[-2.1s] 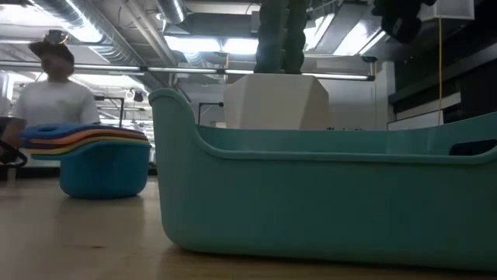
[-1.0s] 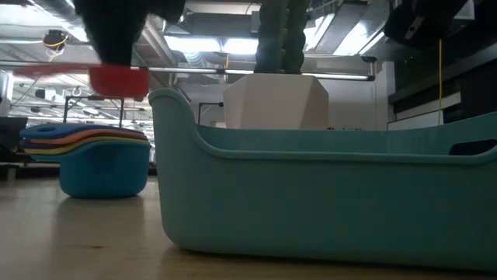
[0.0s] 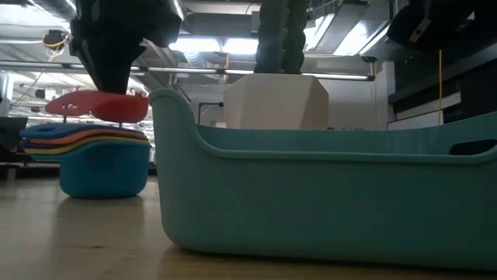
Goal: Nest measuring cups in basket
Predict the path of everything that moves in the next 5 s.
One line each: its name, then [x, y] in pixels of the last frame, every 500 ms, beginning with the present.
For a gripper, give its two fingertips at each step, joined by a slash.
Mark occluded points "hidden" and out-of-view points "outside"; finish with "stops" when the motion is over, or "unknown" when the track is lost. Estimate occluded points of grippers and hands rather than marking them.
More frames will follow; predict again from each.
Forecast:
red measuring cup: [106, 106] [99, 120] [93, 134] stops
left gripper: [113, 108]/[116, 105] [112, 109]/[117, 107] [111, 110]/[119, 110] [116, 108]/[124, 107] [119, 107]/[127, 105] [119, 107]/[127, 105] [119, 107]/[127, 105] [119, 107]/[127, 105] [119, 107]/[127, 105] [125, 97]/[133, 94] [141, 72]/[148, 68]
right gripper: outside outside outside outside outside [495, 141]/[495, 135] [495, 152]/[495, 150] [495, 161]/[495, 161] [495, 159]/[495, 159] [493, 136]/[495, 136] [493, 86]/[495, 86]

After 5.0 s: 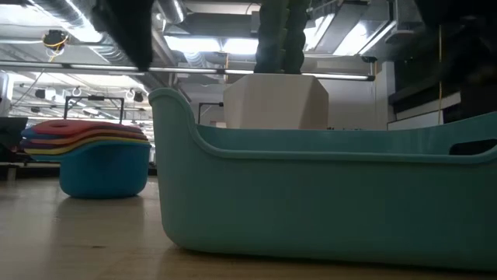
green measuring cup: hidden [376, 11] [294, 8] [270, 2] [266, 0] [265, 2] [264, 4] [256, 7] [244, 10] [231, 14] hidden

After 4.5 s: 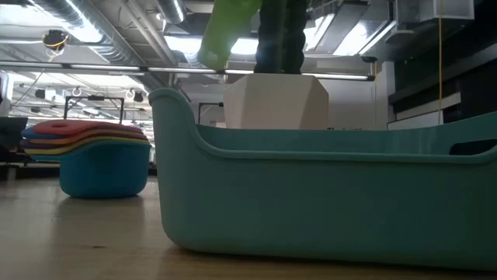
green measuring cup: [231, 14] hidden hidden hidden hidden [86, 78] [88, 90] [92, 101] [96, 107] [94, 117] [92, 127]
left gripper: outside outside outside outside outside [114, 59]/[106, 73] [114, 71]/[107, 85] [116, 83]/[108, 97] [118, 87]/[110, 101] [117, 90]/[110, 106] [107, 78]/[103, 93]

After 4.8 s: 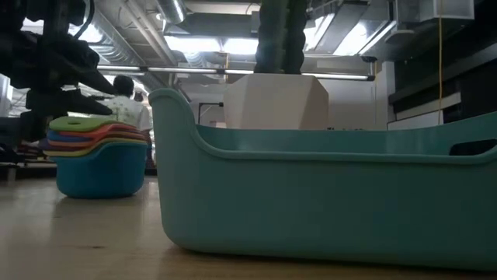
left gripper: [116, 93]/[112, 112] [95, 54]/[89, 65] [74, 16]/[67, 19] [72, 0]/[61, 3] [99, 0]/[81, 23] [102, 0]/[74, 52] [76, 31]/[50, 88] [68, 72]/[40, 124] [64, 82]/[38, 138] [75, 91]/[47, 144] [90, 103]/[59, 149]
right gripper: outside outside [380, 27]/[392, 2] [390, 47]/[404, 23] [396, 58]/[409, 33] stops

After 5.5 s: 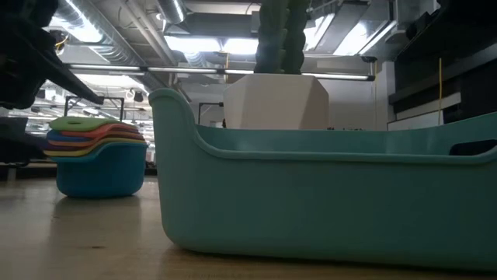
red measuring cup: [98, 135] [98, 135] [107, 137] [103, 142] [95, 143] [82, 144] [74, 108] [96, 49] [136, 0] hidden hidden
green measuring cup: [92, 127] [92, 127] [102, 129] [96, 133] [85, 133] [73, 128] [64, 90] [58, 62] hidden hidden hidden
teal measuring cup: [99, 170] [99, 170] [107, 170] [108, 170] [107, 170] [82, 168] [81, 146] [109, 82] [177, 7] [224, 3] [229, 12]
yellow measuring cup: [97, 159] [97, 159] [107, 159] [106, 162] [103, 162] [83, 162] [79, 134] [106, 68] [144, 0] hidden hidden
purple measuring cup: [96, 153] [96, 153] [106, 154] [104, 156] [101, 157] [83, 157] [78, 127] [78, 105] hidden hidden hidden
orange measuring cup: [96, 147] [96, 147] [107, 148] [104, 152] [99, 153] [83, 153] [77, 120] [75, 96] hidden hidden hidden
blue measuring cup: [95, 142] [95, 142] [105, 143] [102, 147] [96, 148] [81, 148] [75, 114] [72, 89] hidden hidden hidden
left gripper: [102, 103]/[65, 152] [124, 114]/[75, 157] [140, 124]/[84, 162] [137, 134]/[95, 167] [122, 135]/[93, 165] [113, 136]/[84, 162] [110, 103]/[83, 132] [129, 47]/[105, 65] [159, 0]/[136, 0] outside [221, 0]/[198, 0]

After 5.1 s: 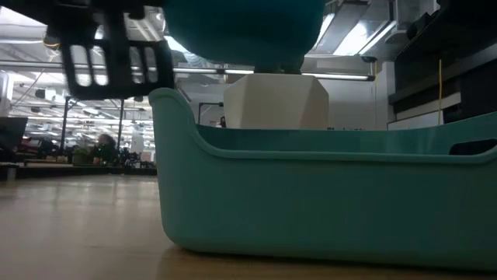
red measuring cup: hidden hidden hidden [229, 4] [220, 8] [210, 19] [202, 39] [212, 54] [215, 54] [208, 54] [203, 52]
green measuring cup: hidden hidden hidden hidden hidden [216, 7] [214, 23] [329, 72] [357, 82] stops
teal measuring cup: [237, 9] [233, 25] [230, 45] [235, 74] [227, 84] [215, 95] [206, 109] [207, 124] [209, 124] [199, 122] [192, 121]
yellow measuring cup: hidden hidden hidden [232, 49] [223, 60] [211, 71] [200, 87] [207, 103] [209, 103] [200, 102] [194, 100]
purple measuring cup: hidden hidden hidden [232, 41] [222, 47] [211, 57] [200, 75] [208, 90] [211, 91] [202, 90] [196, 88]
orange measuring cup: hidden hidden hidden [231, 29] [222, 34] [210, 44] [200, 62] [210, 78] [212, 79] [204, 77] [199, 76]
blue measuring cup: hidden hidden hidden [230, 16] [221, 21] [210, 32] [201, 51] [210, 65] [213, 66] [206, 65] [201, 64]
mint green plastic basket: [342, 187] [342, 187] [336, 187] [322, 187] [319, 187] [310, 187] [295, 186] [300, 189] [301, 191] [292, 193] [285, 194]
left gripper: [229, 0]/[206, 0] [225, 0]/[199, 13] [221, 0]/[194, 30] [229, 10]/[205, 61] [222, 22]/[194, 73] [212, 33]/[179, 83] [210, 47]/[171, 97] [213, 38]/[171, 101] [217, 29]/[170, 100] [213, 25]/[157, 98] [210, 22]/[149, 97]

